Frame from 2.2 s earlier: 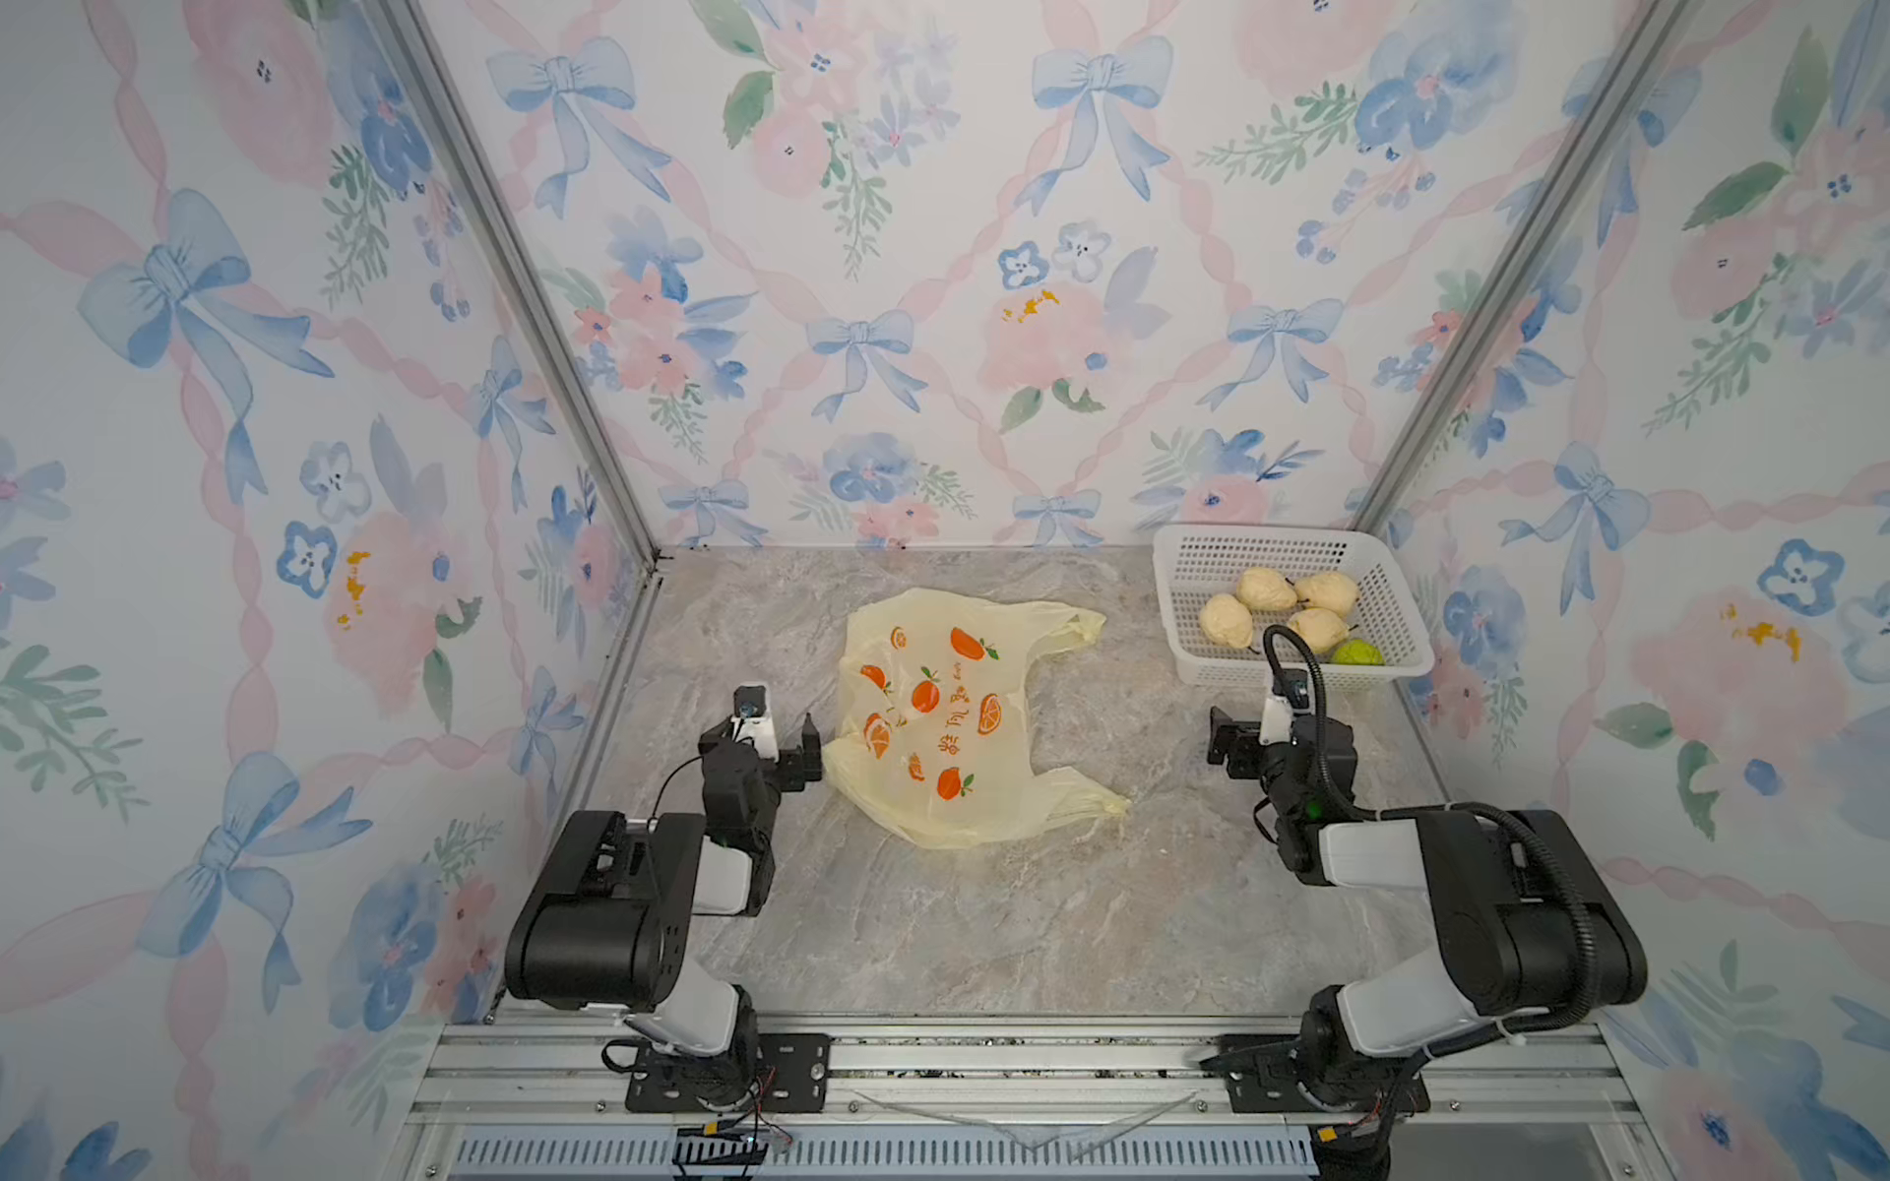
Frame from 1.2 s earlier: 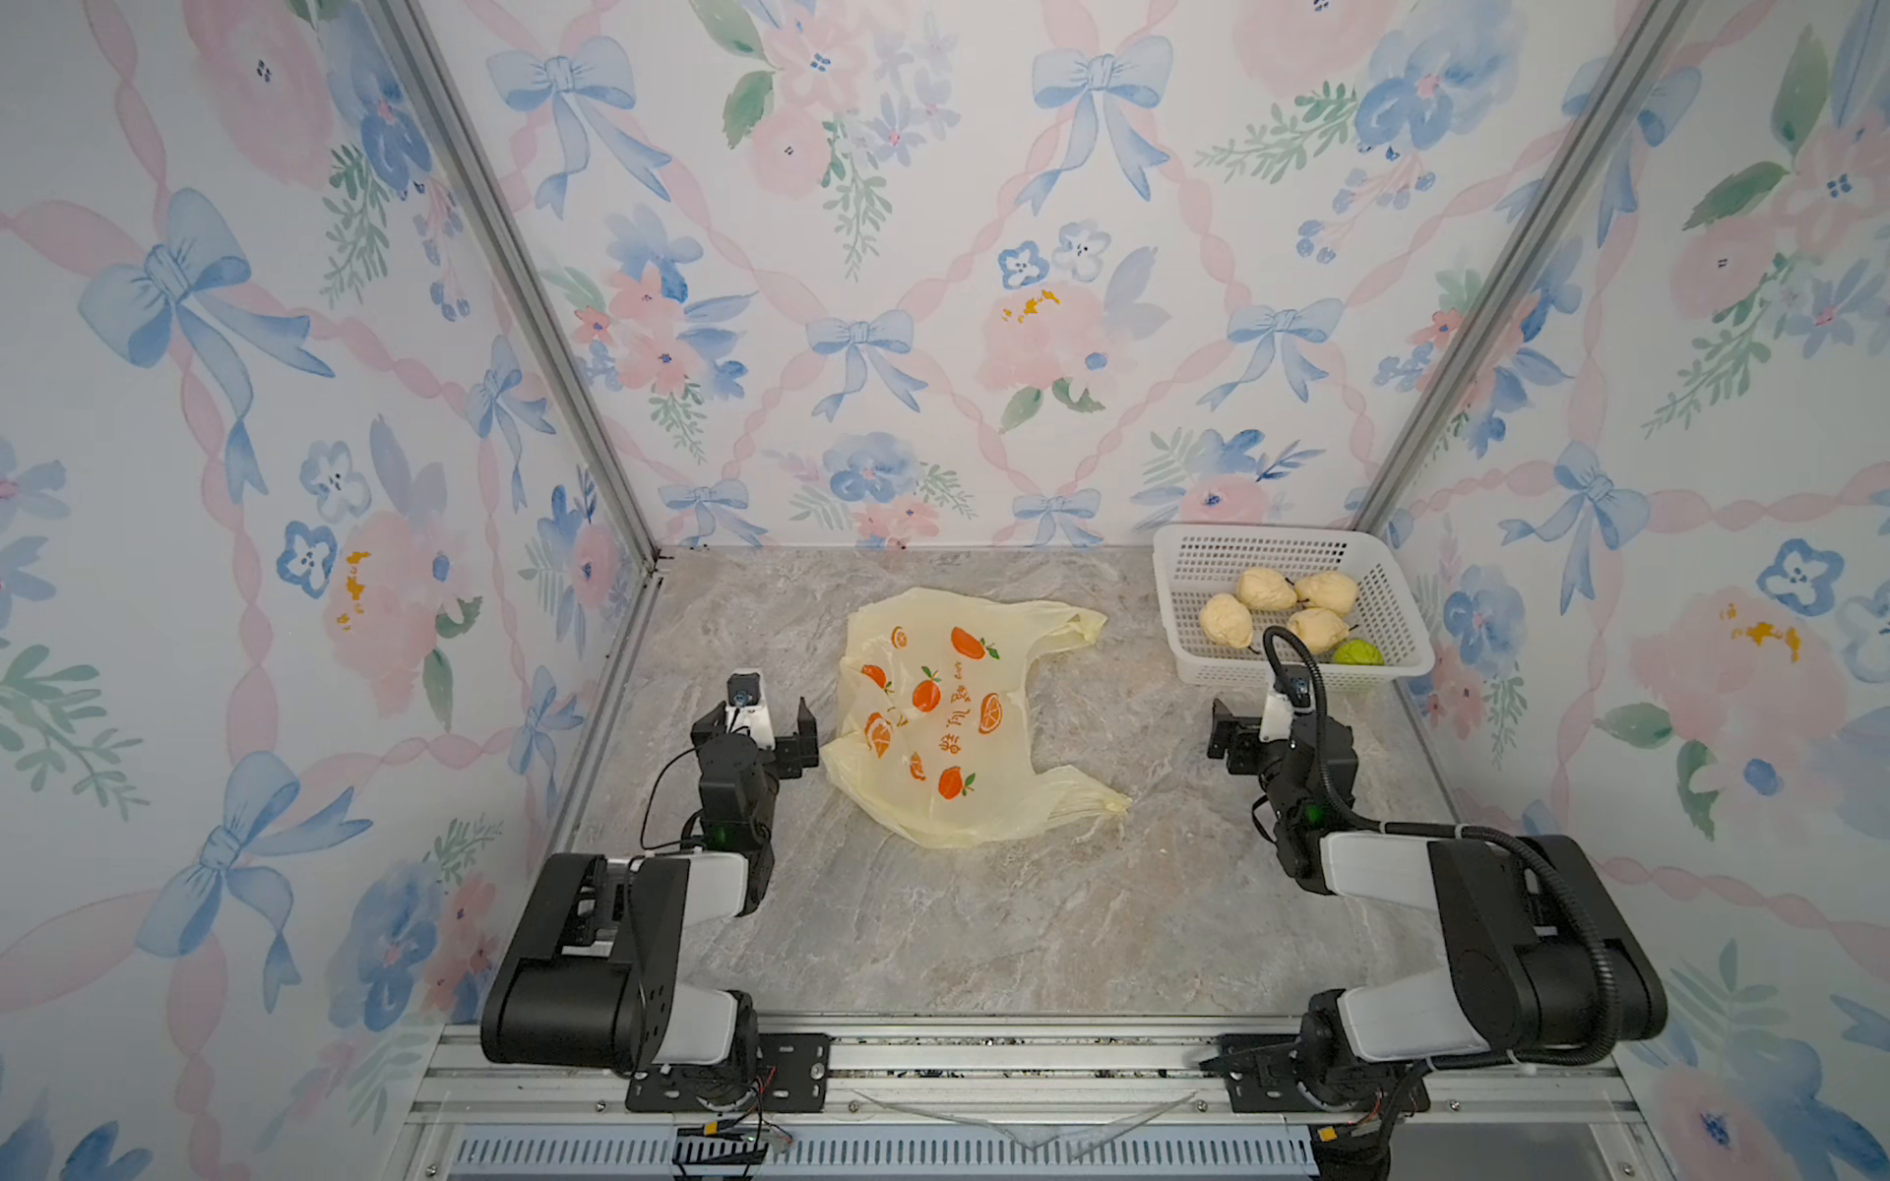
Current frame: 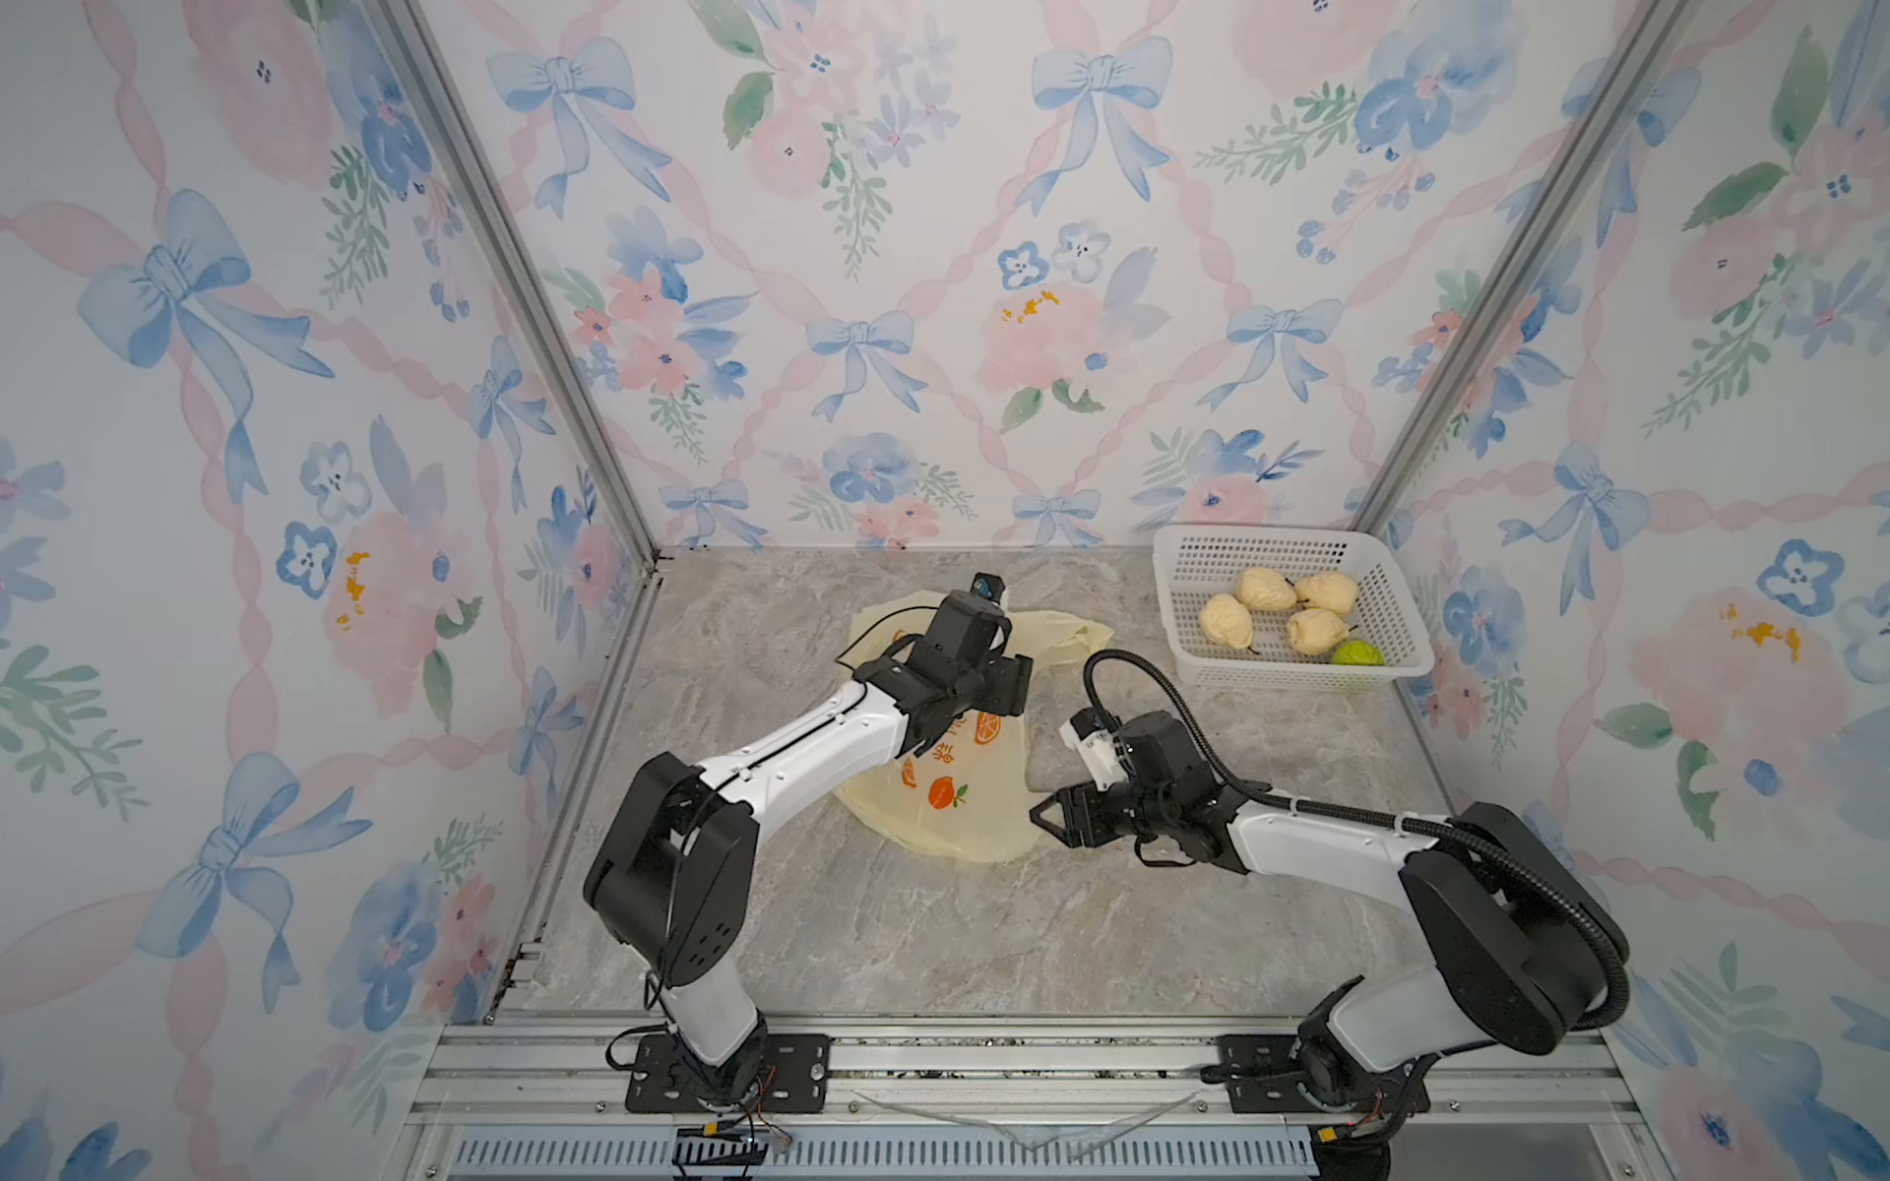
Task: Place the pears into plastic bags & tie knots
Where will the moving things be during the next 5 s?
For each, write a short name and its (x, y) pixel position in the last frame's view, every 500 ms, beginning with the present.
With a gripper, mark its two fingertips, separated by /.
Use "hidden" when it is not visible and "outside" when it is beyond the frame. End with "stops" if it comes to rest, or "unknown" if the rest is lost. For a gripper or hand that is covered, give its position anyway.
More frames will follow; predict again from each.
yellow plastic bag with orange print: (954, 732) (951, 772) (959, 758) (969, 731) (993, 722) (1028, 715) (1046, 706) (1069, 750) stops
robot's left gripper: (970, 660)/(1025, 674) (994, 720)/(1041, 739) (981, 768)/(1001, 779) (985, 704)/(986, 705) (1003, 658)/(1005, 659) (935, 622)/(936, 622) (918, 631)/(920, 631) (986, 663)/(987, 663) (991, 651)/(993, 652) stops
robot's right gripper: (1030, 818)/(1059, 809) (1111, 767)/(1145, 767) (1133, 763)/(1178, 773) (1124, 730)/(1172, 736) (1069, 742)/(1108, 757) (1098, 702)/(1099, 702) (1130, 743)/(1143, 746) (1133, 720)/(1190, 729) (1227, 615)/(1278, 629) (1243, 580)/(1290, 599) (1194, 595)/(1243, 601)

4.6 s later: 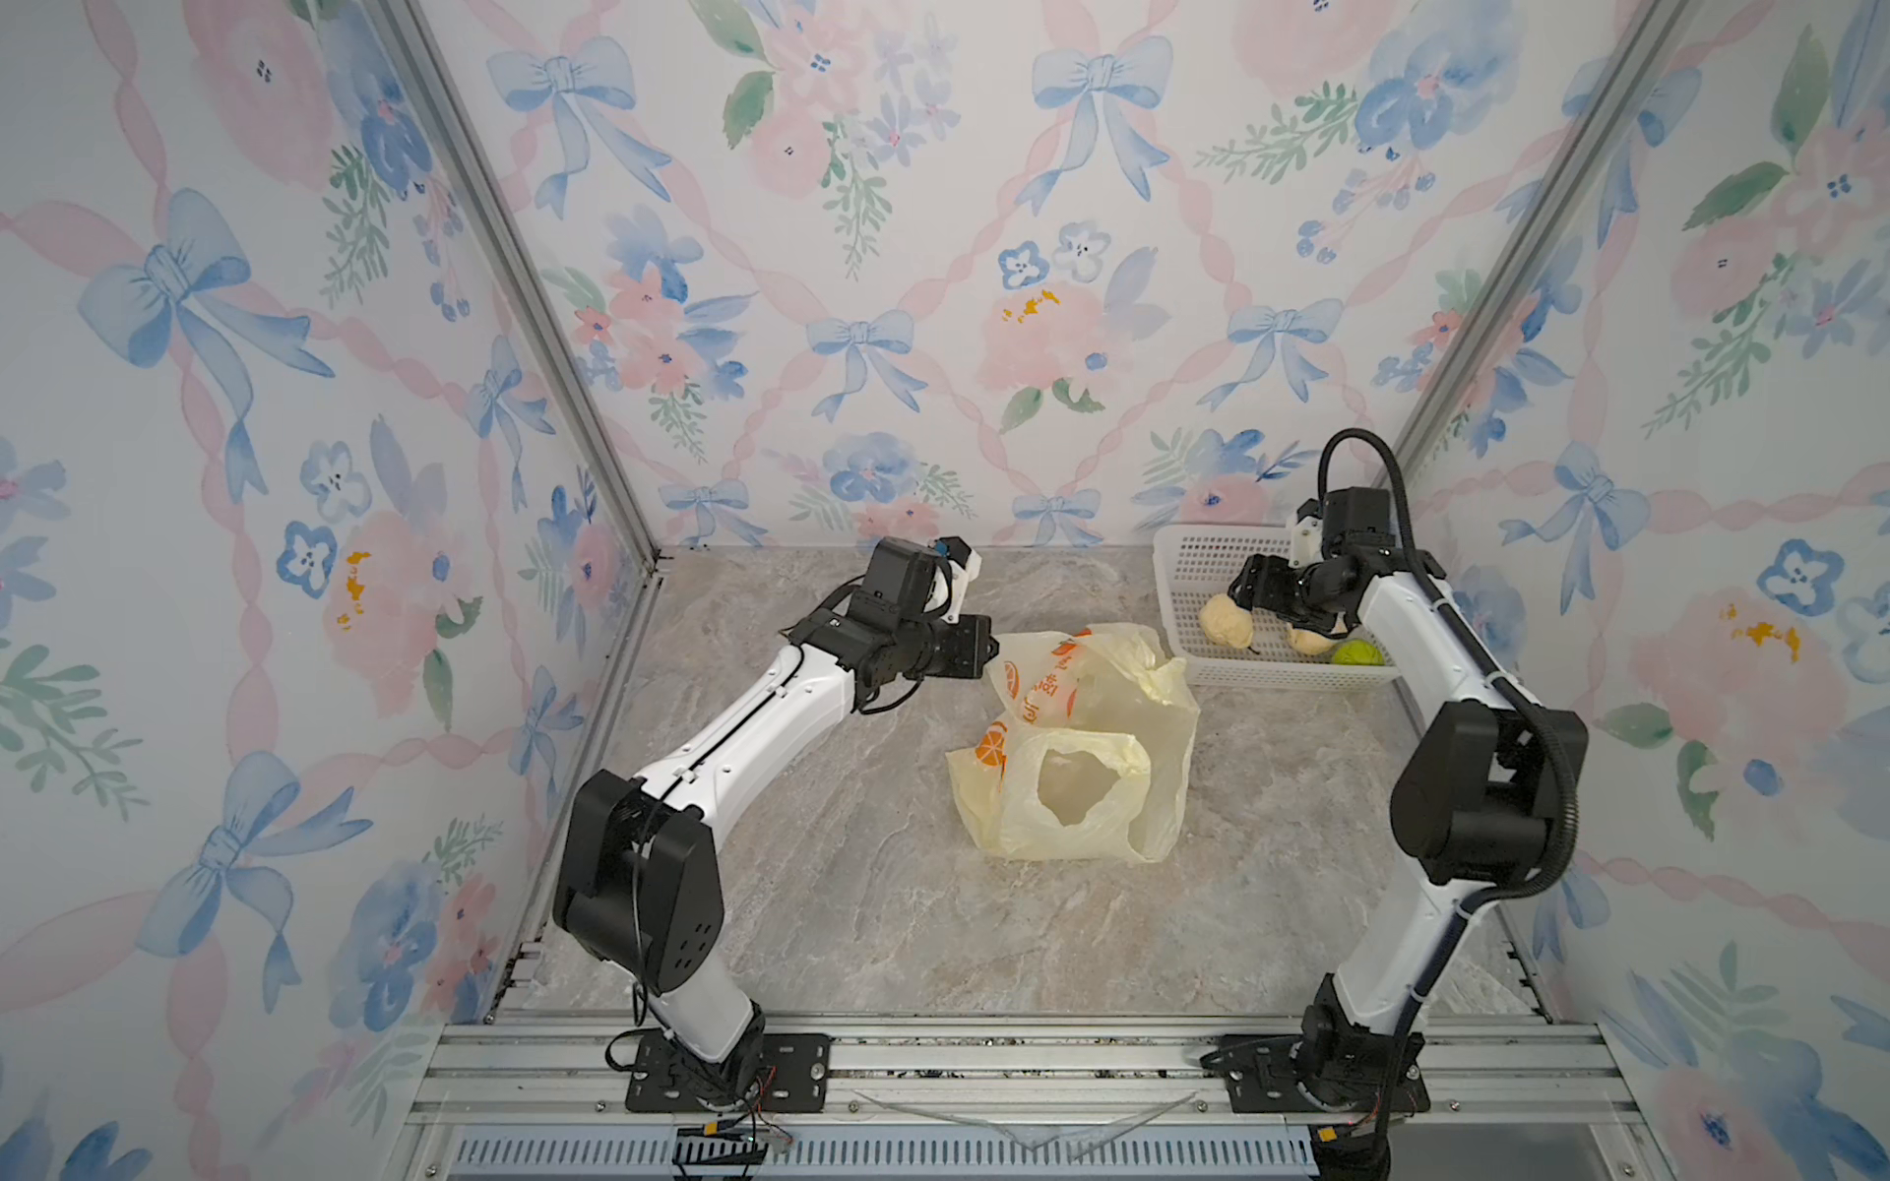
yellow plastic bag with orange print: (1078, 744) (1076, 746) (1075, 747) (1073, 747) (1067, 747) (1036, 738) (998, 726) (1011, 721) stops
pale yellow pear: (1225, 620) (1222, 627) (1223, 632) (1183, 556) (1045, 629) hidden hidden hidden (1023, 720) stops
robot's left gripper: (994, 648)/(996, 648) (995, 649)/(997, 649) (992, 650)/(994, 650) (988, 657)/(989, 657) (985, 650)/(986, 650) (983, 647)/(985, 647) (987, 649)/(988, 649) (986, 651)/(987, 651) (974, 653)/(975, 653) (962, 650)/(964, 650) (950, 646)/(952, 646)
robot's right gripper: (1230, 590)/(1279, 605) (1187, 605)/(1236, 609) (1192, 634)/(1231, 637) (1183, 529)/(1231, 529) (996, 635)/(1038, 615) (1025, 727)/(1069, 711) (987, 701)/(1038, 688) (1028, 661)/(1079, 643) (1044, 741)/(1071, 718) (1082, 733)/(1124, 687) (1092, 679)/(1101, 671)

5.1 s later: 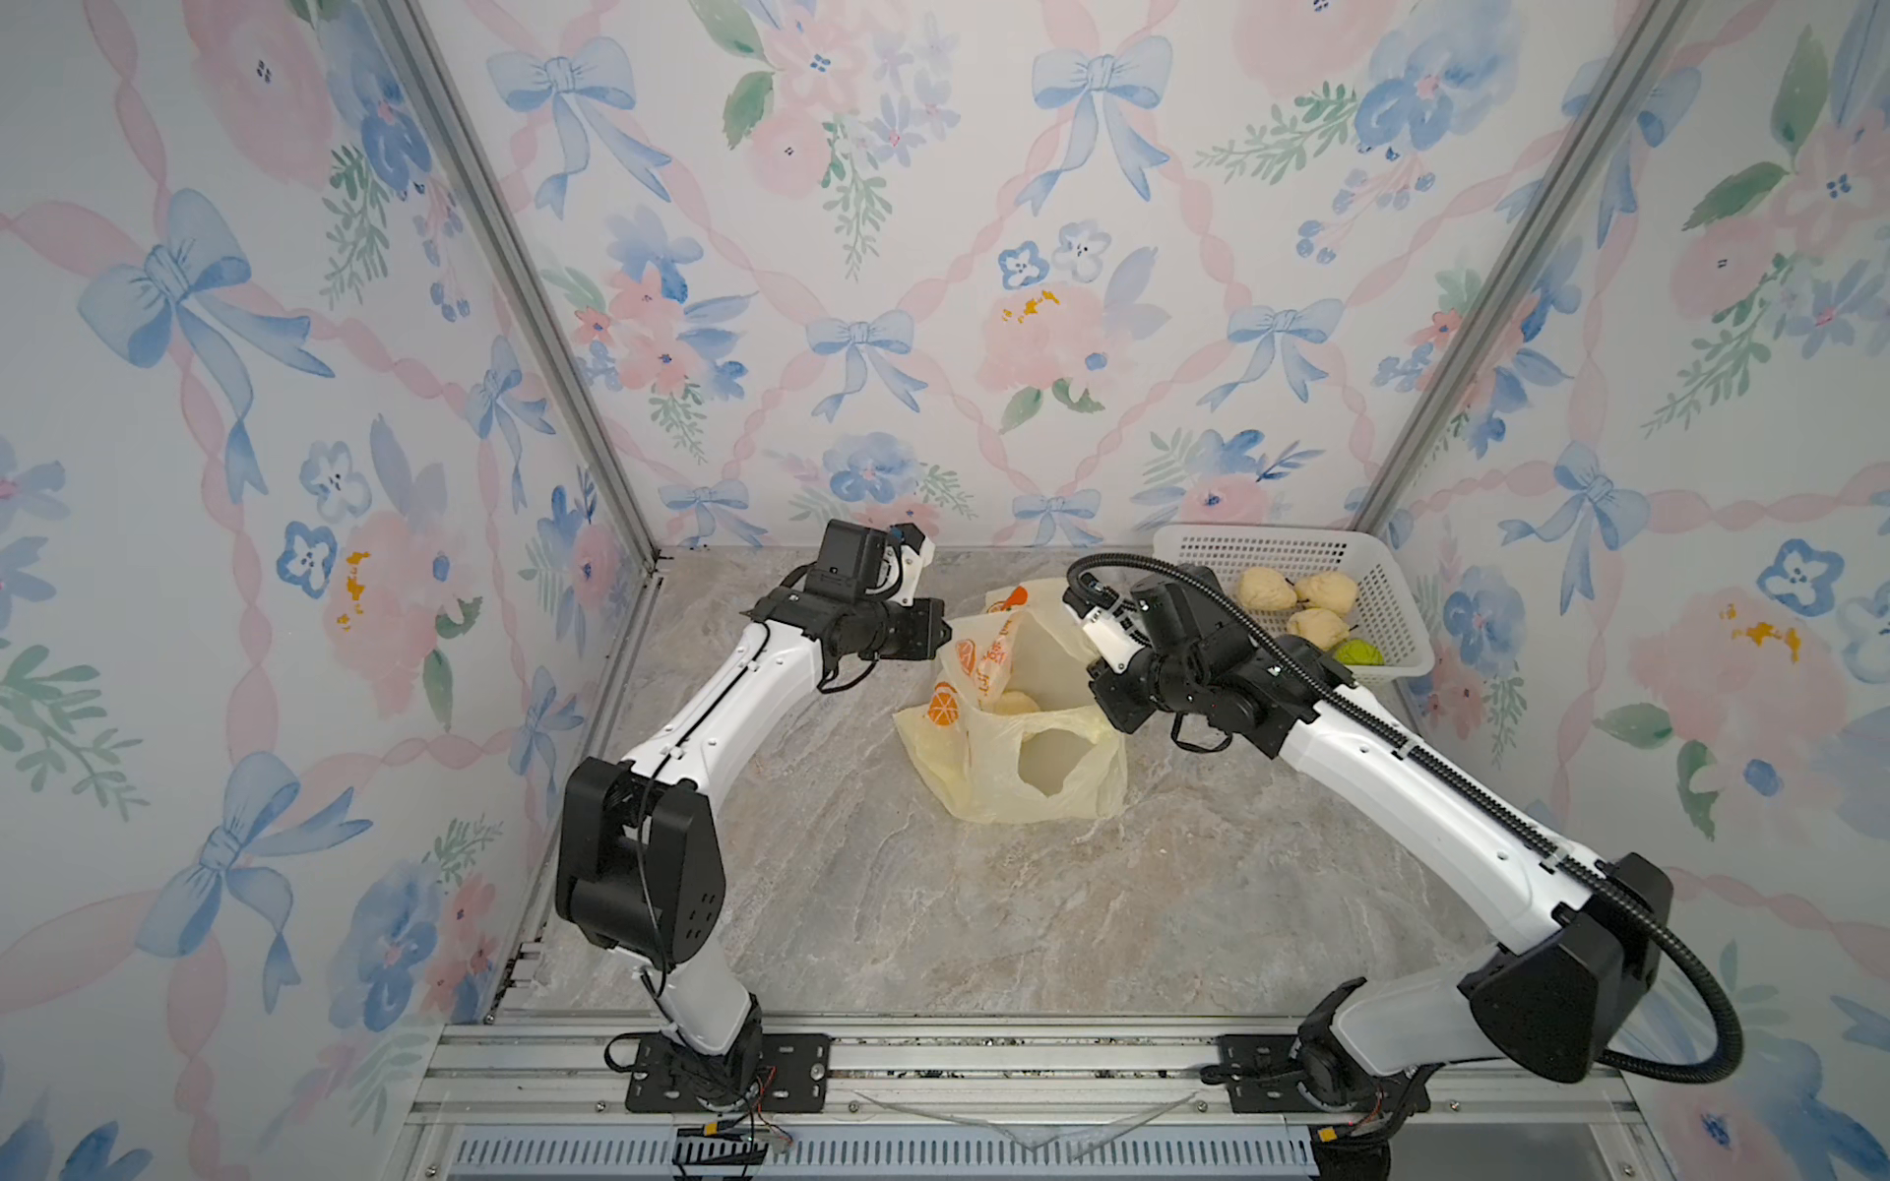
yellow plastic bag with orange print: (1019, 709) (976, 660) (972, 642) (978, 655) (978, 653) (980, 651) (1007, 694) (1020, 717) (1004, 710) stops
pale yellow pear: (1013, 712) (981, 698) (968, 677) (966, 682) (966, 682) hidden hidden (1007, 800) (991, 800) stops
robot's left gripper: (947, 633)/(948, 634) (917, 541)/(953, 543) (806, 582)/(877, 587) (895, 710)/(963, 718) (869, 778)/(940, 780) (924, 803)/(926, 803) (916, 590)/(918, 590) (939, 597)/(941, 597) (956, 628)/(958, 628) stops
robot's right gripper: (1090, 672)/(1091, 670) (1060, 618)/(1061, 617) (1049, 597)/(1050, 597) (1050, 583)/(1051, 583) (1048, 578)/(1049, 578) (1049, 576)/(1050, 576) (1127, 556)/(1127, 556) (1143, 615)/(1198, 613) (1273, 530)/(1326, 544) (1263, 572)/(1309, 587) (1234, 565)/(1282, 576)

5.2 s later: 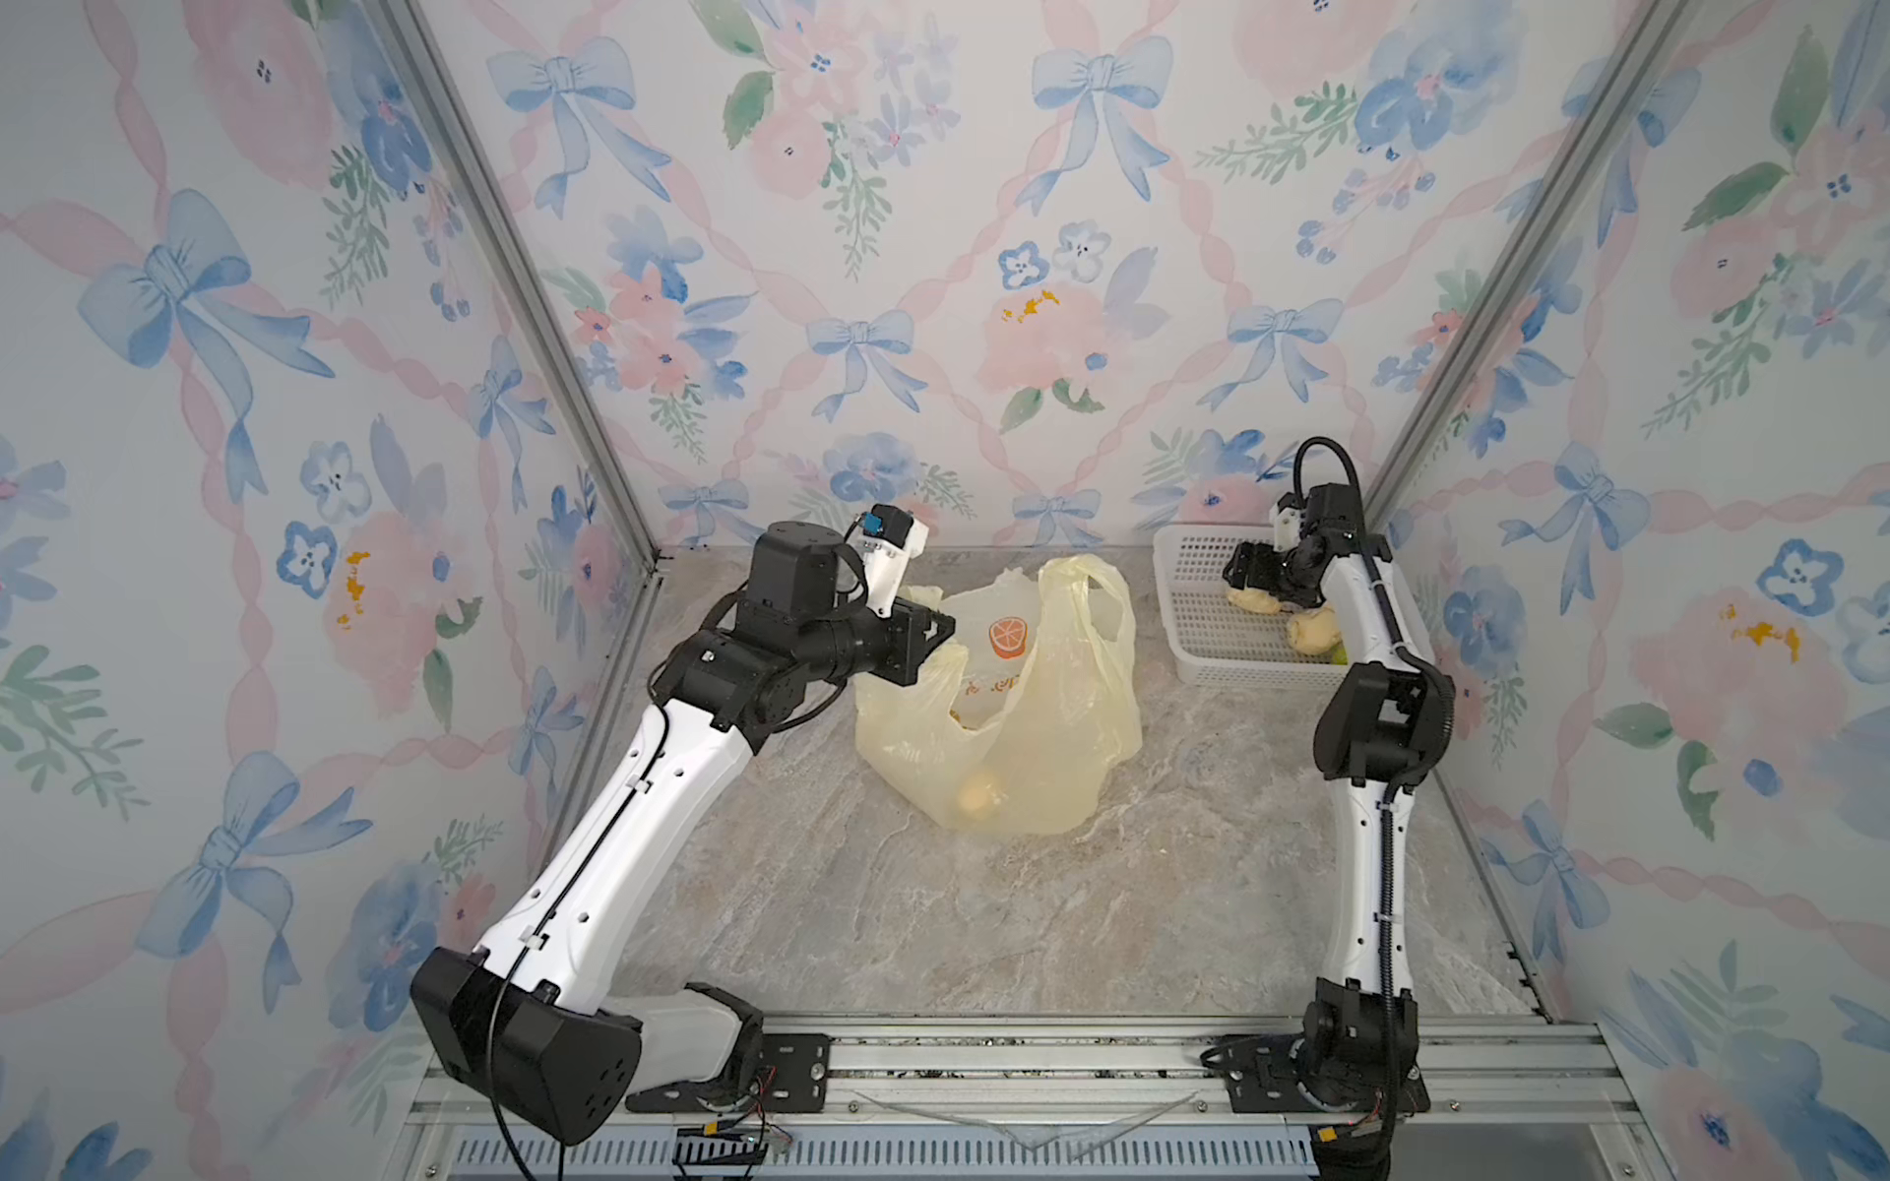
pale yellow pear: (1255, 590) (1246, 593) (1243, 576) (1127, 543) (997, 595) (987, 674) hidden hidden hidden hidden hidden
robot's right gripper: (1223, 573)/(1270, 583) (1205, 601)/(1238, 607) (1214, 587)/(1241, 591) (1121, 498)/(1155, 489) (975, 642)/(1002, 626) (980, 737)/(1014, 717) (989, 703)/(1037, 681) (1146, 550)/(1192, 553) (1283, 595)/(1330, 620) (1292, 599)/(1334, 628) (1279, 621)/(1309, 642)

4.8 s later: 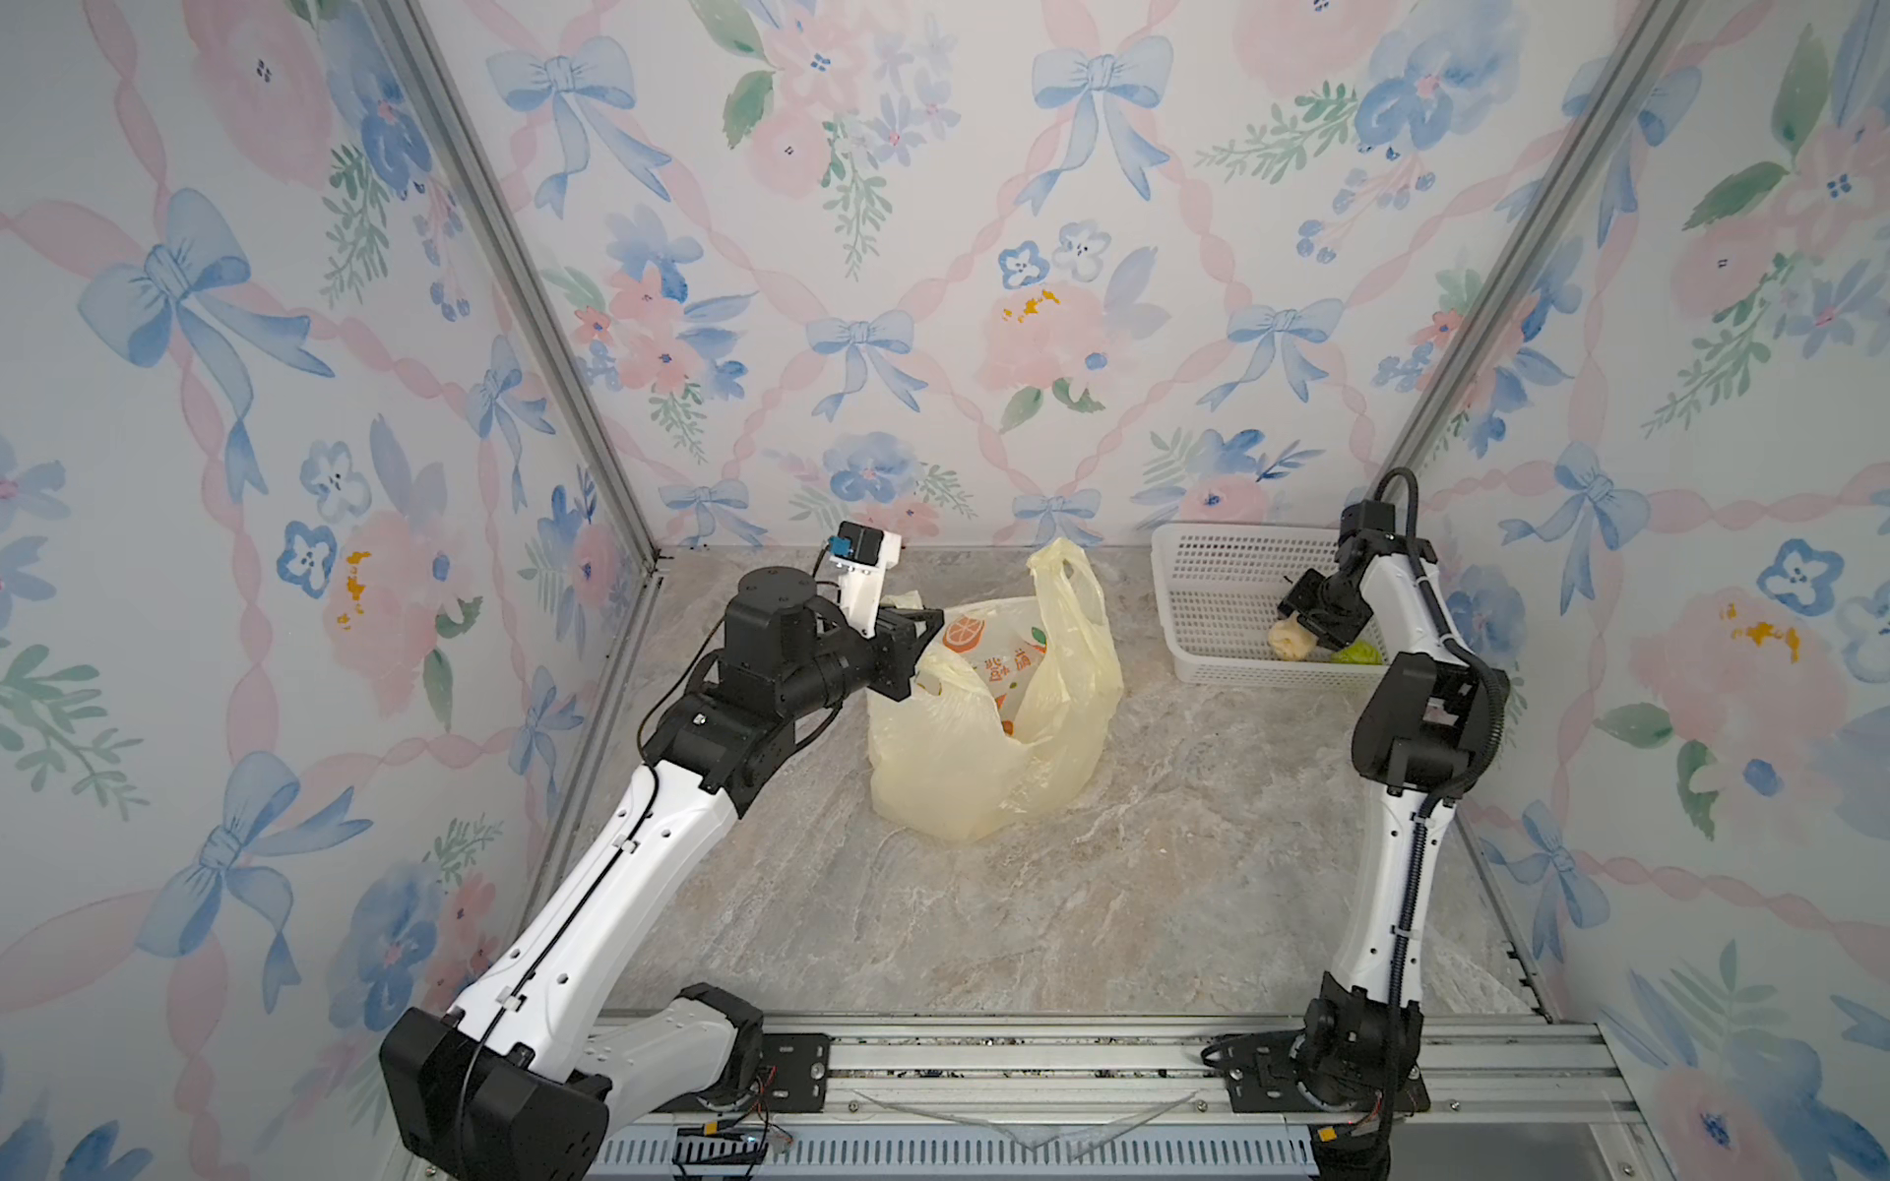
pale yellow pear: (1294, 638) (1241, 619) (1045, 615) hidden hidden hidden hidden hidden hidden hidden hidden
robot's right gripper: (1282, 618)/(1313, 639) (1265, 554)/(1297, 575) (1026, 548)/(1061, 545) (951, 679)/(983, 665) (948, 712)/(992, 697) (1128, 557)/(1172, 563) (1309, 580)/(1359, 602) (1347, 627)/(1407, 648) (1314, 605)/(1376, 632) (1330, 620)/(1380, 659) (1305, 636)/(1344, 675)

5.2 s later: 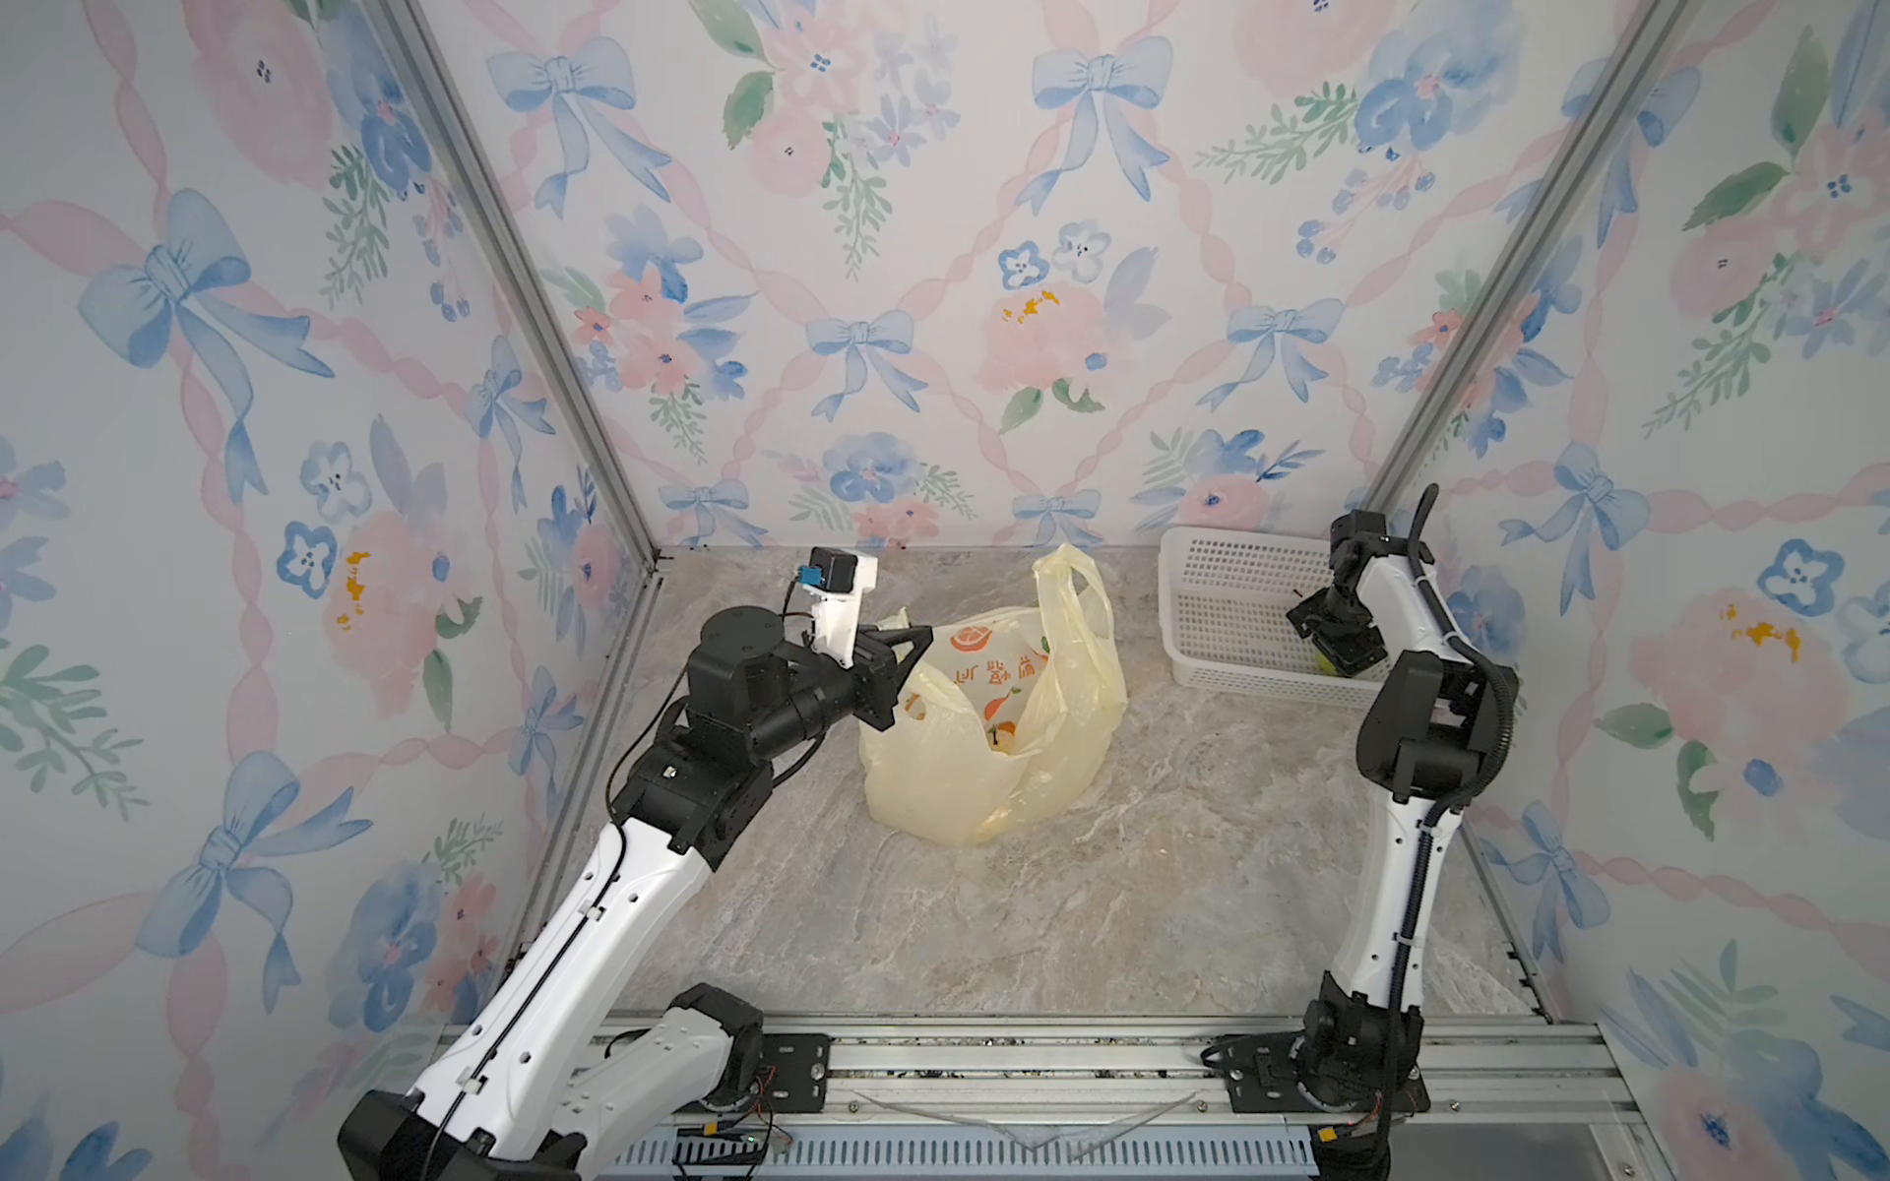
green pear: (1338, 658) (1334, 656) (1308, 625) (1190, 529) (998, 590) hidden hidden hidden hidden hidden hidden
robot's right gripper: (1307, 637)/(1343, 674) (1327, 640)/(1357, 670) (1315, 617)/(1342, 642) (1180, 526)/(1214, 539) (976, 641)/(1005, 630) (939, 743)/(977, 726) (1019, 618)/(1053, 615) (1260, 545)/(1298, 585) (1324, 566)/(1352, 612) (1324, 597)/(1346, 643) (1325, 605)/(1338, 633)

